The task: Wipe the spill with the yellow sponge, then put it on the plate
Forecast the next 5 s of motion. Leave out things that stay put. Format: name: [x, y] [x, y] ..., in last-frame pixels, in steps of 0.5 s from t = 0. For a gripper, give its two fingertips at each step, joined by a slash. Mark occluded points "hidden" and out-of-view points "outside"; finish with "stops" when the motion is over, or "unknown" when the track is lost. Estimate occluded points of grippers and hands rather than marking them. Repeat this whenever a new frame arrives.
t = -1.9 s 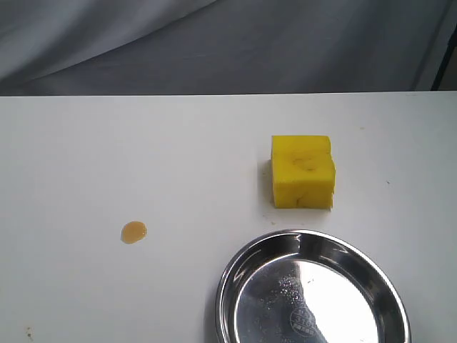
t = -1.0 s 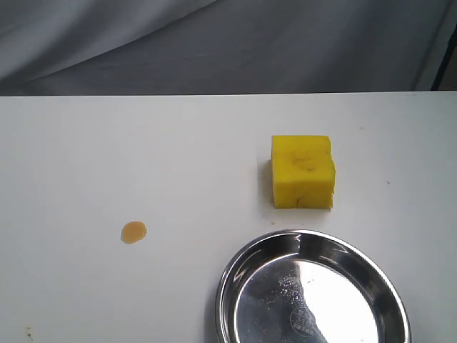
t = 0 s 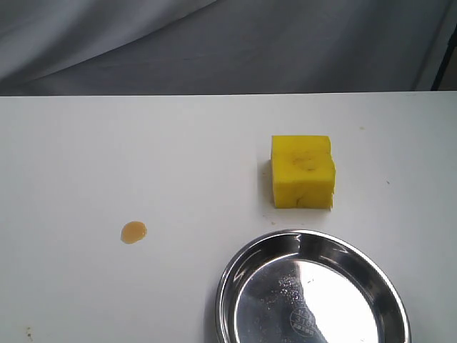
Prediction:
robot's right gripper: outside outside outside outside outside outside outside outside outside outside [389, 54]/[389, 54]

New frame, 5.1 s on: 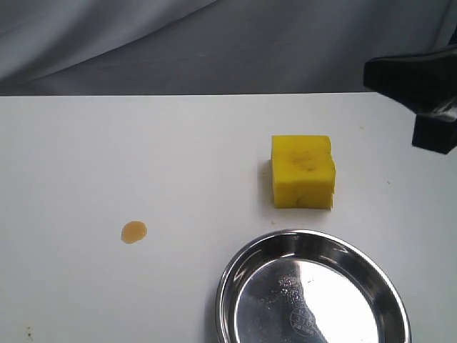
robot's right gripper: [369, 62]/[369, 62] [332, 80]/[332, 80] [364, 21]/[364, 21] [358, 74]/[358, 74] [354, 81]/[354, 81] [347, 140]/[347, 140] [347, 140]/[347, 140] [347, 140]/[347, 140] [347, 140]/[347, 140] [347, 134]/[347, 134] [355, 86]/[355, 86]

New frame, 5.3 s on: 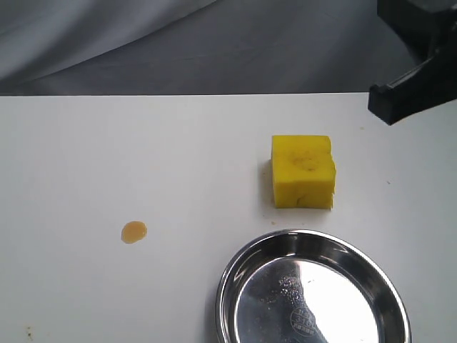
yellow sponge: [303, 171] [303, 171] [303, 171] [303, 171] [303, 171] [303, 171] [303, 171] [303, 171] [303, 171] [329, 149] [364, 119]
robot's right gripper: outside [345, 54]/[345, 54] [308, 96]/[308, 96] [329, 114]/[329, 114] [324, 113]/[328, 112] [298, 114]/[351, 89] [285, 124]/[338, 109] [281, 166]/[328, 151] [287, 169]/[320, 160] [303, 144]/[309, 142] [362, 84]/[368, 84]

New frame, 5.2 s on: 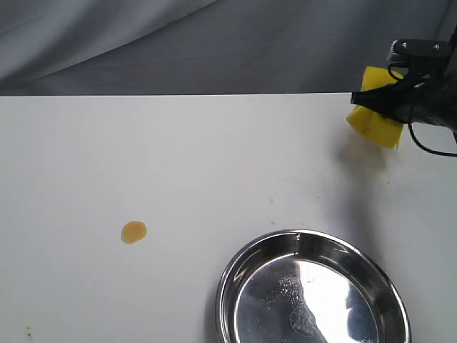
yellow sponge: [378, 107] [377, 118] [373, 118] [370, 119] [380, 122] [274, 138] [199, 185] [166, 217] [157, 220] [149, 222] [137, 224]
robot's right gripper: [380, 102]/[386, 103] [348, 113]/[353, 114] [323, 114]/[327, 115] [391, 120]/[396, 120] [378, 121]/[382, 120] [259, 140]/[262, 138] [188, 203]/[191, 200] [148, 237]/[151, 233] [130, 248]/[133, 245] [129, 242]/[132, 239] [129, 213]/[132, 210]

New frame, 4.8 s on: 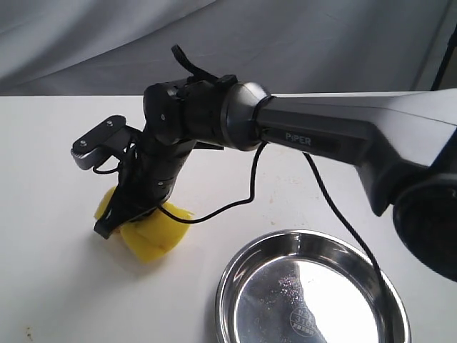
yellow sponge: [143, 224] [106, 228] [94, 254] [107, 248] [148, 217] [165, 199] [181, 182] [162, 194] [143, 207] [99, 230] [73, 241]
robot's right gripper: [131, 218]/[134, 215] [93, 220]/[97, 217] [86, 245]/[89, 243] [115, 245]/[118, 242] [162, 210]/[165, 207] [187, 182]/[189, 179] [182, 169]/[185, 167] [176, 177]/[179, 175] [140, 199]/[143, 197] [101, 216]/[104, 214] [52, 241]/[56, 238]

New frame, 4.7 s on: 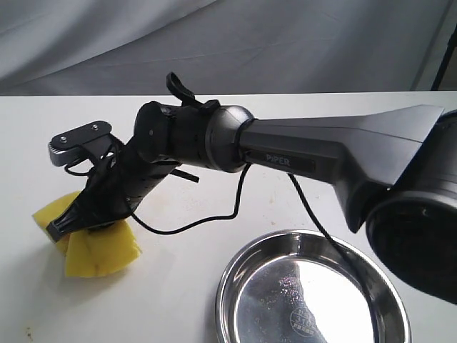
yellow sponge: [89, 234] [63, 246] [92, 229] [121, 211] [135, 201] [115, 210] [75, 234] [102, 223] [154, 198] [163, 202] [106, 251]
robot's right gripper: [83, 226]/[87, 224] [57, 239]/[60, 236] [87, 232]/[90, 228] [113, 209]/[116, 207] [137, 193]/[140, 191] [125, 192]/[128, 190] [64, 227]/[67, 224] [119, 211]/[121, 208] [175, 179]/[178, 177] [188, 178]/[191, 176] [123, 229]/[125, 226]

